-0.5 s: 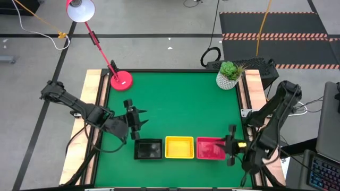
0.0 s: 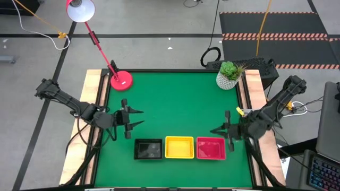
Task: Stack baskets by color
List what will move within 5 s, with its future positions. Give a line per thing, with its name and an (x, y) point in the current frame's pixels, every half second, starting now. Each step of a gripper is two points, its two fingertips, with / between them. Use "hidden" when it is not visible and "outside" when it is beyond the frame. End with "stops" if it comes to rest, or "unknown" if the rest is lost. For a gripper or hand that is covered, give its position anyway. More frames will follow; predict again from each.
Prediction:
robot's left gripper: (144, 113)/(145, 121) (144, 122)/(143, 126) (140, 123)/(140, 123) (137, 122)/(137, 122) (137, 122)/(137, 122) (137, 122)/(137, 122) (137, 121)/(137, 122) (137, 121)/(137, 122) (135, 120)/(135, 121) (132, 122)/(132, 123) (132, 121)/(132, 122)
robot's right gripper: (210, 132)/(210, 132) (214, 126)/(214, 126) (216, 125)/(216, 125) (214, 124)/(214, 124) (213, 123)/(213, 123) (212, 116)/(212, 116) (212, 113)/(212, 113) stops

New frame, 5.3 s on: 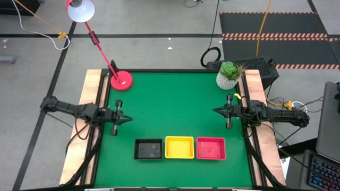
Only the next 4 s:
robot's left gripper: (133, 120)/(132, 121) (134, 115)/(134, 116) (133, 112)/(133, 112) stops

